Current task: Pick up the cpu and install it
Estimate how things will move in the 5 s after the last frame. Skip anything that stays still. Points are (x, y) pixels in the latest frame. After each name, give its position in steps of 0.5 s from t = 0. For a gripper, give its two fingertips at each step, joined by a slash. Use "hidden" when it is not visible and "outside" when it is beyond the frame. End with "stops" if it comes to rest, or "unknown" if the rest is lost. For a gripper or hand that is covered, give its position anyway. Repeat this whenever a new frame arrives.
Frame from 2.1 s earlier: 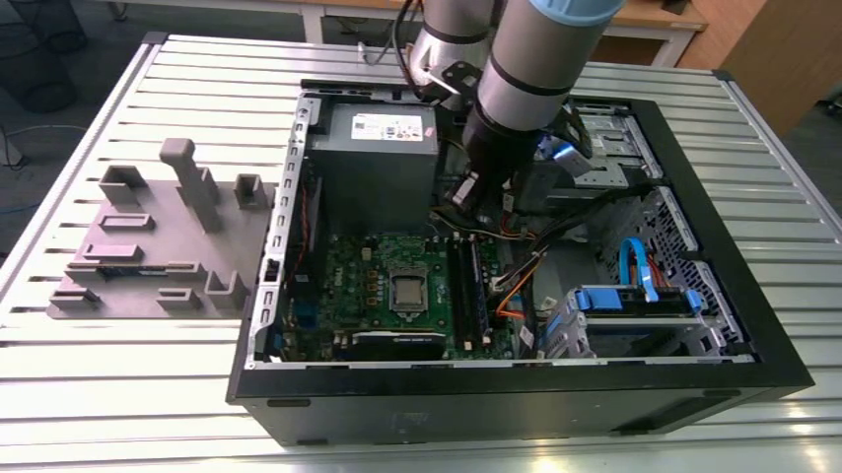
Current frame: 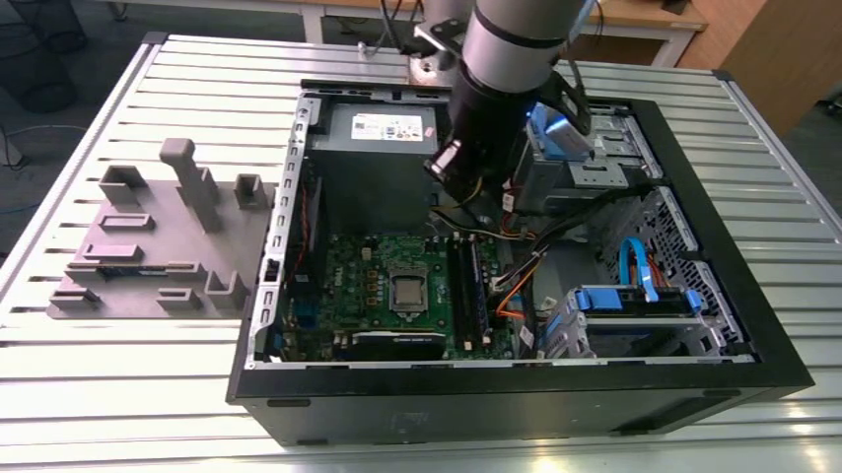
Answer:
gripper: (461, 198)/(461, 198) (445, 183)/(445, 183) (423, 157)/(423, 157) (405, 130)/(405, 130) (395, 112)/(395, 112) (392, 106)/(392, 106) (392, 106)/(392, 106) (392, 106)/(392, 106) (392, 107)/(392, 107) (391, 113)/(391, 113) (390, 116)/(390, 116)

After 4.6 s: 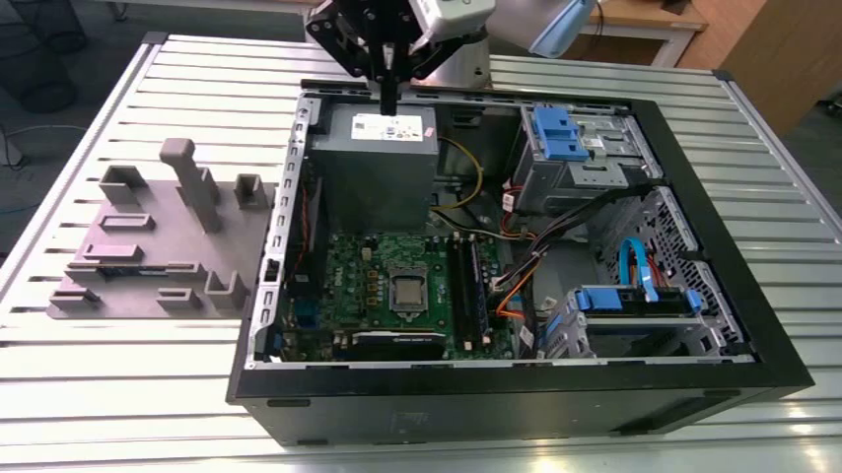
gripper: (391, 114)/(391, 114) (390, 117)/(390, 117) (390, 127)/(390, 127) (390, 138)/(390, 138) (389, 142)/(389, 142) (388, 144)/(388, 145) (387, 148)/(387, 148) (387, 156)/(387, 156) (386, 163)/(386, 163) stops

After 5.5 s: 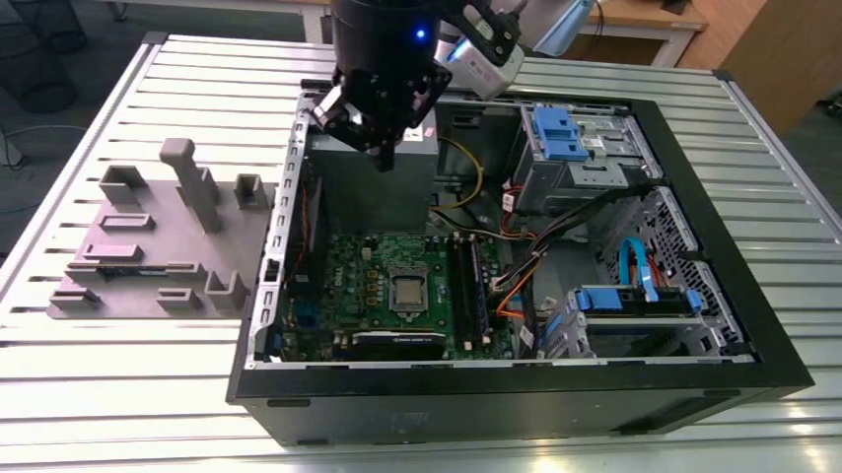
gripper: (384, 169)/(384, 169) (384, 176)/(384, 176) (388, 184)/(388, 184) (388, 187)/(388, 187) (387, 191)/(387, 191) stops

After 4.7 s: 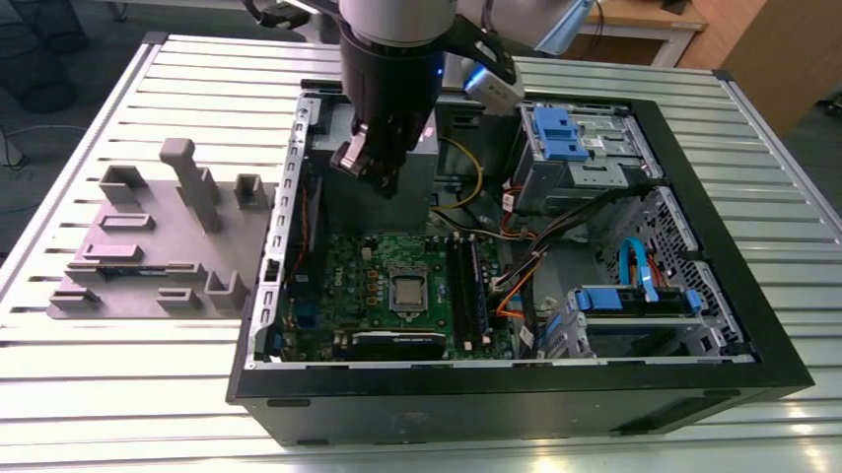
gripper: (387, 195)/(387, 195) (391, 198)/(391, 198) (413, 202)/(413, 202) (430, 208)/(430, 208) (433, 211)/(433, 211) (440, 212)/(439, 212) (455, 203)/(455, 203) (457, 206)/(457, 206) (456, 208)/(456, 208) (455, 213)/(455, 214) (454, 218)/(454, 218)

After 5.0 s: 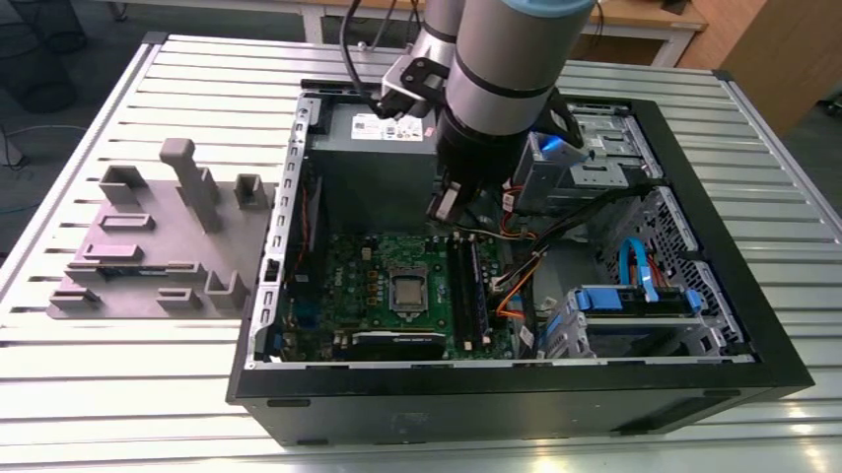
gripper: (454, 218)/(454, 218) (451, 222)/(451, 222) (451, 224)/(451, 224) (450, 228)/(450, 228) (448, 229)/(448, 229) (446, 230)/(446, 230) (446, 234)/(446, 234) (444, 235)/(444, 235) stops

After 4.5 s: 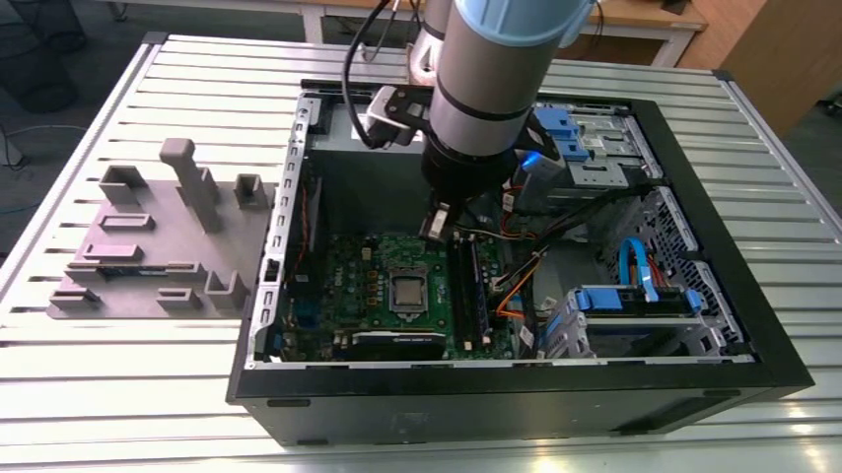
gripper: (441, 238)/(441, 238) (441, 241)/(441, 241) (441, 243)/(441, 243) (440, 244)/(440, 244) (440, 243)/(440, 243) (439, 244)/(439, 244) (439, 246)/(439, 247) (440, 248)/(440, 248) stops

